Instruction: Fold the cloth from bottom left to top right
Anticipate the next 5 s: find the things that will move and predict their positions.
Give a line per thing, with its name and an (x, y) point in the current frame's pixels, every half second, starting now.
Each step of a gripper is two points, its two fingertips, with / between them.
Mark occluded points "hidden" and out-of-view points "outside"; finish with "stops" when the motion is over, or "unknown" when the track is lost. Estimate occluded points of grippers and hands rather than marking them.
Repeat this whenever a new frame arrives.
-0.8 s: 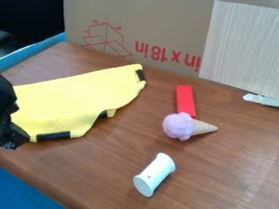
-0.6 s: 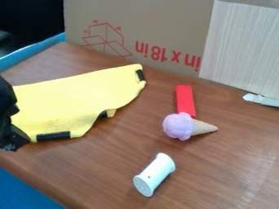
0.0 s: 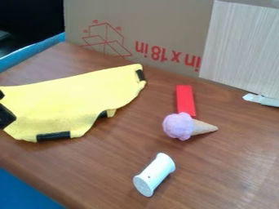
yellow cloth with black tape: (61, 102) (61, 102) (61, 102) (61, 102) (61, 102) (61, 102) (61, 102) (65, 101) (76, 99) (91, 96) (102, 94)
black robot gripper: (16, 118)/(5, 95) (16, 114)/(2, 93) outside outside outside outside outside outside (55, 74)/(60, 71) (87, 71)/(92, 68) (116, 69)/(121, 65)

